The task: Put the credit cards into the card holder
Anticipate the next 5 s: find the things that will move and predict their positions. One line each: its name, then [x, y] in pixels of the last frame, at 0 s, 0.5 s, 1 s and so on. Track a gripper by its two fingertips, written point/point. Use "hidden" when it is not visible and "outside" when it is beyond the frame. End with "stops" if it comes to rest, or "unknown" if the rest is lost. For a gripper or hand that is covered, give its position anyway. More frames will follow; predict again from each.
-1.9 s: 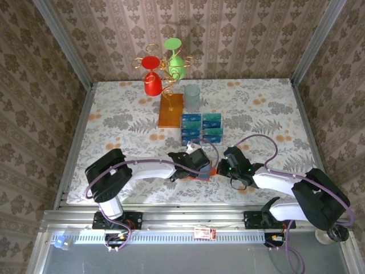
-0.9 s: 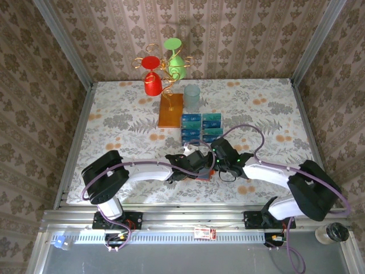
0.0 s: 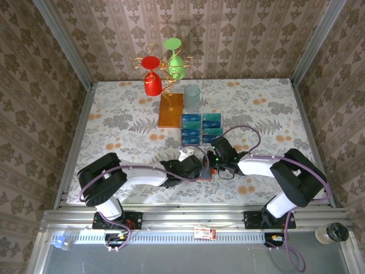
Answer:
robot's right gripper: [204, 161]/[204, 161] [203, 161]/[203, 161] [202, 161]/[205, 162] [201, 158]/[208, 161] [199, 159]/[205, 162] [197, 162]/[202, 163] [198, 158]/[205, 161] [197, 159]/[206, 163] [195, 158]/[202, 162] [197, 156]/[204, 160] [198, 159]/[206, 163]

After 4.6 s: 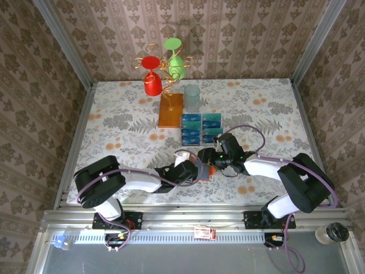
robot's left gripper: [182, 166]/[194, 168] [182, 166]/[193, 167] [182, 166]/[193, 167] [182, 166]/[195, 167] [177, 161]/[196, 164] [157, 156]/[176, 156] [149, 158]/[169, 156] [150, 160]/[170, 160] [151, 161]/[171, 160] [153, 159]/[173, 159] [160, 160]/[179, 162]
robot's right gripper: [198, 157]/[205, 161] [198, 159]/[206, 163] [195, 158]/[203, 162] [195, 156]/[203, 160] [194, 155]/[202, 160] [184, 153]/[193, 157] [178, 158]/[187, 162] [183, 157]/[191, 161] [188, 160]/[192, 162] [189, 162]/[190, 162] [189, 162]/[189, 162]

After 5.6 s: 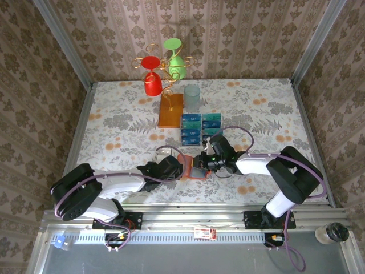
clear card display stand: [201, 130] [201, 130] [201, 130] [201, 130] [201, 130] [201, 130] [201, 130] [207, 129] [213, 128] stops
blue credit card: [190, 140] [190, 140] [190, 140] [190, 140] [190, 140] [190, 141] [190, 141] [197, 140] [204, 139] [204, 140] hidden
robot's right gripper: [192, 164]/[193, 164] [200, 166]/[201, 166] [194, 145]/[202, 145] [193, 132]/[203, 129] [186, 138]/[194, 132] [188, 139]/[194, 134] [192, 136]/[193, 135] [198, 135]/[199, 134] [207, 134]/[208, 133] [203, 139]/[208, 135] [202, 141]/[206, 136]

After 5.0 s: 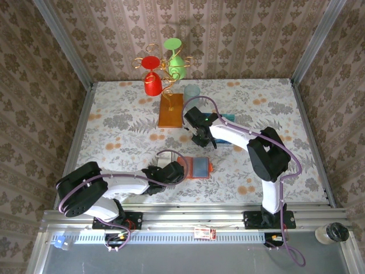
clear card display stand: [214, 129] [218, 131] stops
robot's right gripper: [202, 140]/[206, 136] [205, 137]/[205, 137] [207, 136]/[207, 136] [199, 137]/[199, 137] [198, 158]/[198, 158] [196, 160]/[196, 160] [195, 161]/[195, 161] [196, 162]/[196, 162] [201, 161]/[201, 161] [202, 158]/[202, 158] [199, 160]/[199, 160]

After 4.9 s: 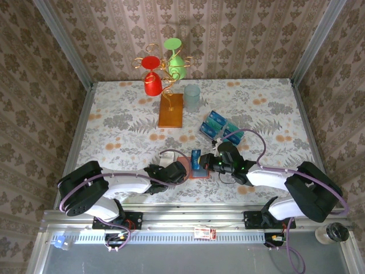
blue credit card: [196, 160] [195, 160] [195, 161] [195, 164] [194, 167] [194, 167] [194, 167] [192, 168] [191, 168] [189, 168] [184, 168]
robot's right gripper: [199, 160]/[199, 160] [198, 161]/[198, 161] [198, 161]/[198, 161] [198, 164]/[198, 164] [197, 167]/[197, 167] [197, 167]/[197, 167] [197, 168]/[197, 168] [196, 169]/[196, 169] [192, 168]/[196, 169] [194, 166]/[197, 166] [190, 166]/[192, 166]

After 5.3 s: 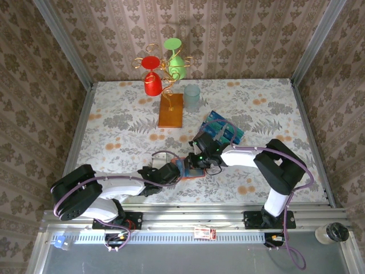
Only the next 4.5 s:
robot's left gripper: [152, 168]/[172, 168] [148, 165]/[168, 164] [146, 167]/[166, 166] [146, 167]/[166, 167] [145, 167]/[165, 166] [144, 167]/[164, 166] [144, 167]/[164, 166] [144, 167]/[164, 166] [140, 168]/[160, 166] [137, 165]/[158, 162]
robot's right gripper: [185, 166]/[188, 166] [185, 165]/[187, 165] [187, 168]/[189, 168] [183, 168]/[185, 168] [182, 168]/[184, 168] [183, 164]/[185, 163] [183, 164]/[185, 164] [182, 166]/[183, 166] [179, 166]/[181, 165] [178, 165]/[180, 165]

